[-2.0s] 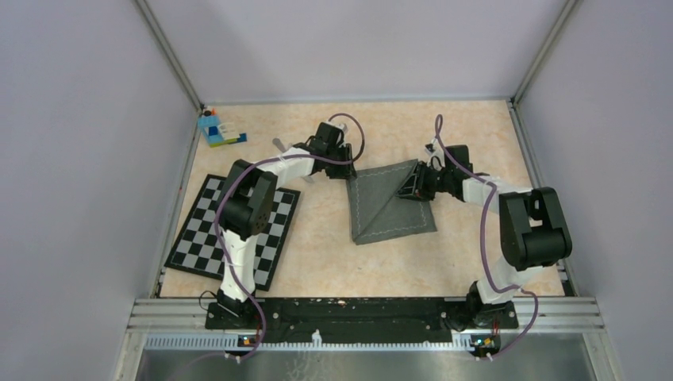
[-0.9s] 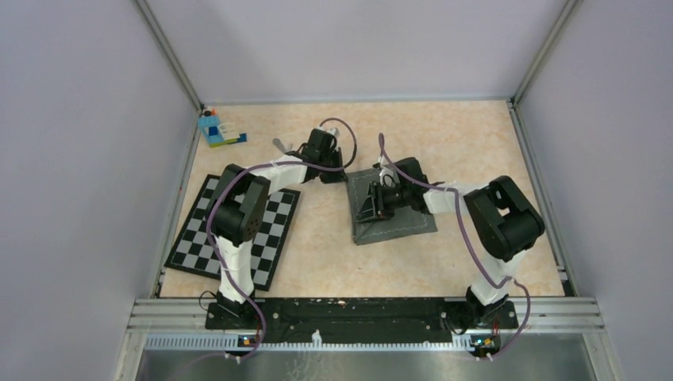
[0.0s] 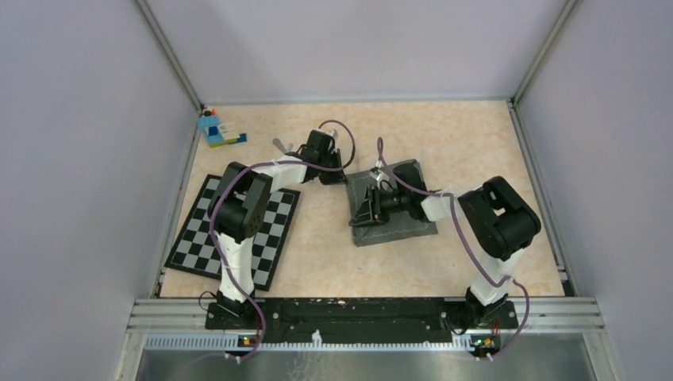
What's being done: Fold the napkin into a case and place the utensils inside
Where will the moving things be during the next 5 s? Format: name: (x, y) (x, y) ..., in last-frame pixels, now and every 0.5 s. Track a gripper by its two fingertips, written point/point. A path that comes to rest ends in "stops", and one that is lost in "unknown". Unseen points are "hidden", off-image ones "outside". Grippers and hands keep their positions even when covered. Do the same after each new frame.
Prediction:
robot's left gripper: (346, 181)/(346, 181) (348, 181)/(348, 181) (345, 181)/(355, 180) (294, 157)/(308, 152) (277, 175)/(289, 168) (279, 179)/(290, 173) (279, 179)/(290, 173) (279, 179)/(290, 173) (279, 179)/(290, 173) (303, 192)/(314, 183) (320, 200)/(330, 188)
robot's right gripper: (349, 224)/(353, 225) (347, 242)/(353, 243) (347, 229)/(366, 220) (355, 238)/(364, 233) (350, 235)/(357, 231) (353, 238)/(360, 234) (353, 235)/(363, 229) (357, 239)/(366, 234) (359, 236)/(360, 235) (364, 233)/(364, 233) (360, 238)/(369, 232)

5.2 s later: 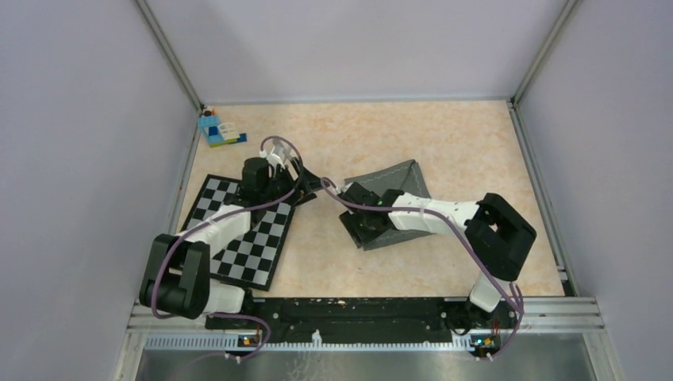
dark gray cloth napkin: (390, 204) (390, 204) (390, 204) (390, 204) (391, 202) (391, 202) (389, 202) (360, 205) (313, 217) (348, 232) (360, 230)
robot's left gripper: (317, 194)/(328, 183) (305, 191)/(317, 180) (301, 195)/(313, 184) (332, 211)/(343, 195) (346, 213)/(355, 194) (352, 203)/(357, 189) (350, 196)/(351, 195) (329, 180)/(329, 180) (341, 168)/(341, 168) (380, 202)/(380, 202) (401, 189)/(419, 191)
robot's right gripper: (359, 242)/(372, 234) (358, 245)/(369, 237) (365, 237)/(366, 236) (369, 234)/(370, 233) (370, 229)/(371, 229) (371, 226)/(371, 226) (372, 229)/(372, 229) (345, 237)/(346, 237) (328, 234)/(328, 234) (384, 255)/(384, 256) (397, 248)/(411, 251)

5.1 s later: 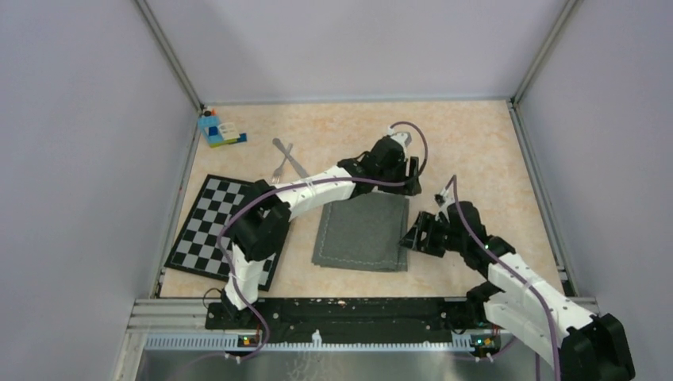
dark gray cloth napkin: (362, 229) (362, 229) (362, 229) (362, 229) (362, 230) (364, 231) (365, 232) (368, 226) (370, 220) (371, 216) (372, 213)
robot's left gripper: (401, 187)/(420, 190) (392, 231)/(408, 235) (390, 258)/(402, 263) (391, 264)/(396, 266) (399, 265)/(399, 265) (398, 269)/(404, 272) (390, 264)/(411, 274) (358, 238)/(380, 242) (331, 200)/(348, 195) (342, 183)/(345, 182) (335, 188)/(339, 187)
robot's right gripper: (399, 243)/(414, 247) (406, 228)/(413, 232) (404, 251)/(409, 253) (403, 267)/(405, 268) (401, 267)/(401, 267) (405, 262)/(410, 265) (409, 215)/(419, 222) (405, 202)/(406, 202) (390, 174)/(402, 175) (400, 232)/(400, 232) (410, 231)/(411, 231)

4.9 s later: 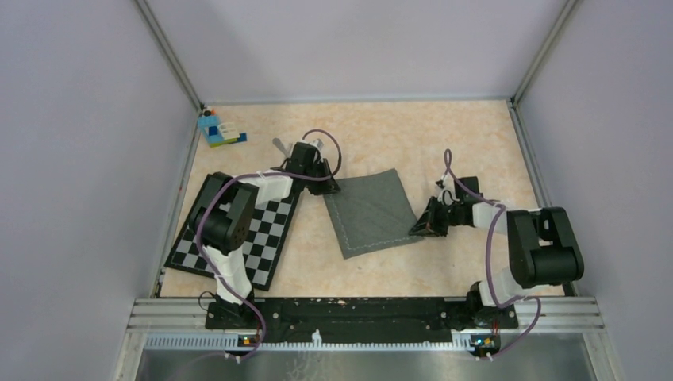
robot's left gripper: (336, 189)/(339, 189) (337, 186)/(347, 184) (340, 186)/(354, 184) (353, 219)/(368, 219) (371, 249)/(386, 251) (372, 241)/(388, 243) (364, 252)/(380, 253) (311, 199)/(333, 198) (253, 189)/(279, 186) (251, 193)/(278, 190) (249, 196)/(276, 191)
robot's right gripper: (410, 232)/(410, 232) (411, 223)/(412, 224) (409, 205)/(414, 207) (388, 172)/(390, 172) (387, 175)/(391, 177) (402, 222)/(404, 223) (415, 224)/(419, 226) (377, 215)/(398, 210) (358, 258)/(371, 249) (359, 261)/(370, 252) (371, 254)/(371, 254)

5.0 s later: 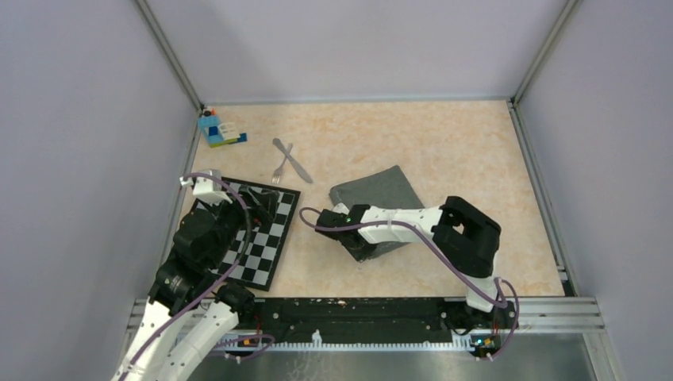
dark gray cloth napkin: (383, 213) (382, 211) (381, 209) (381, 207) (382, 206) (378, 211) (372, 221) stops
robot's left gripper: (249, 196)/(276, 191) (268, 209)/(290, 196) (320, 224)/(334, 205) (334, 213)/(344, 198) (337, 205)/(345, 195) (338, 200)/(338, 200) (318, 206)/(318, 206) (337, 201)/(337, 201) (343, 202)/(343, 202) (346, 200)/(346, 200) (347, 197)/(347, 197)
robot's right gripper: (371, 254)/(371, 254) (373, 252)/(373, 252) (376, 247)/(376, 246) (382, 240)/(382, 240) (382, 239)/(383, 239) (381, 243)/(382, 243) (362, 265)/(362, 265) (378, 260)/(378, 260) (388, 258)/(388, 257) (389, 255)/(390, 255) (374, 229)/(389, 227)

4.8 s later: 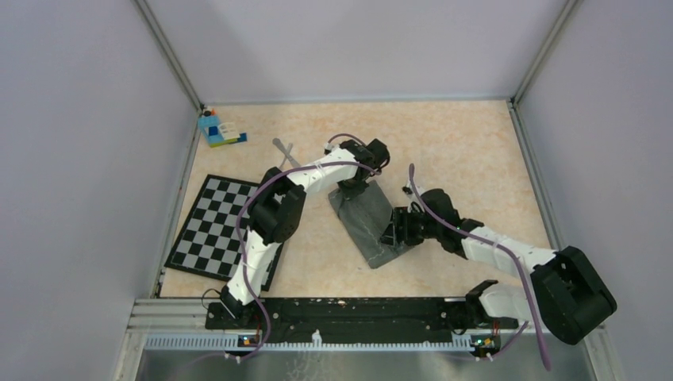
robot's left gripper: (347, 197)/(347, 197) (348, 197)/(348, 197) (349, 198)/(349, 198) (342, 197)/(360, 189) (329, 192)/(348, 185) (349, 193)/(352, 192) (348, 199)/(350, 199) (346, 197)/(352, 196) (351, 189)/(357, 189) (348, 193)/(355, 194) (350, 193)/(350, 193)
robot's right gripper: (379, 239)/(393, 238) (360, 212)/(371, 210) (359, 211)/(361, 210) (363, 210)/(363, 210) (368, 210)/(368, 210) (370, 211)/(370, 211) (361, 199)/(369, 198) (359, 196)/(360, 196) stops

